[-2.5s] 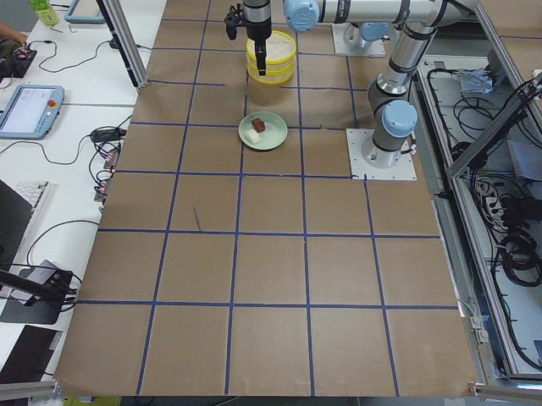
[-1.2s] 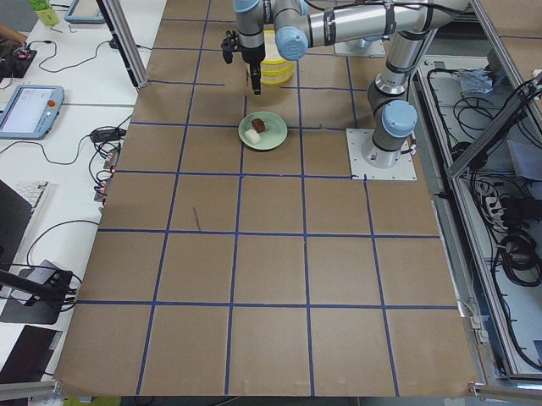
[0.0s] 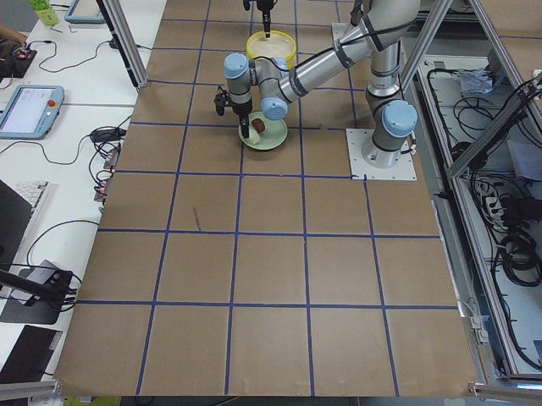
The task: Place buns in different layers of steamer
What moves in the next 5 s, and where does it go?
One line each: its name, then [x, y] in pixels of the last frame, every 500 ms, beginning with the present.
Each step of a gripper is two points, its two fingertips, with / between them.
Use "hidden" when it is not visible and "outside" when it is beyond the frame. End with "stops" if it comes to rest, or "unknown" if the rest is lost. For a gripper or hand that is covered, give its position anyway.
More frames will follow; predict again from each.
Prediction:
white bun: [252, 135] [252, 135] [252, 135] [251, 130] [250, 123] [248, 116] [256, 83] [262, 60] [264, 63] [266, 67] hidden
yellow steamer layer: [271, 51] [270, 49] [268, 47] [268, 39] [269, 29] [269, 18] hidden hidden hidden hidden [269, 41]
left gripper: [246, 139]/[246, 131] [247, 140]/[247, 132] [248, 142]/[248, 133] [247, 136]/[247, 128] [246, 126]/[246, 119] [244, 117]/[245, 111] [252, 83]/[253, 78] [257, 59]/[259, 54] [257, 63]/[260, 57] [257, 69]/[259, 63] [247, 111]/[247, 104]
right gripper: [268, 37]/[268, 32] [267, 35]/[267, 30] [267, 33]/[267, 28] [266, 25]/[266, 21] [265, 16]/[265, 12] [264, 6]/[264, 3] outside outside outside outside [265, 26]/[265, 22]

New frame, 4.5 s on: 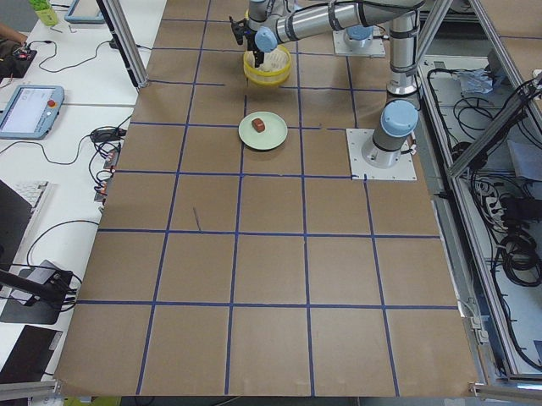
brown bun: [258, 125] [258, 125] [258, 125] [257, 119] [255, 112] [254, 106] [254, 96] [253, 87] [254, 72] [255, 55] [259, 46]
left gripper: [257, 67]/[260, 60] [247, 109]/[247, 101] [251, 121]/[251, 113] [252, 116]/[252, 109] [253, 112]/[253, 105] [254, 107]/[254, 101] [254, 97]/[254, 91] [254, 88]/[254, 82] [255, 73]/[255, 67] [257, 56]/[256, 50] [260, 47]/[259, 41]

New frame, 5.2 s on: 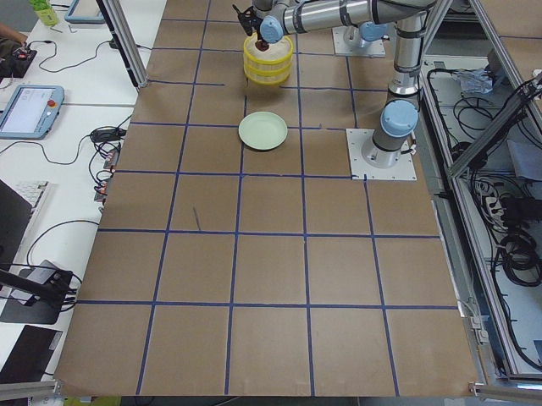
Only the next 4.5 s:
brown bun: [262, 46] [268, 49] [273, 52] stops
left gripper: [263, 47]/[261, 41] [257, 51]/[257, 44] [252, 55]/[253, 48] [252, 60]/[253, 53] [253, 66]/[254, 60] [256, 71]/[256, 64] [260, 74]/[260, 67] stops

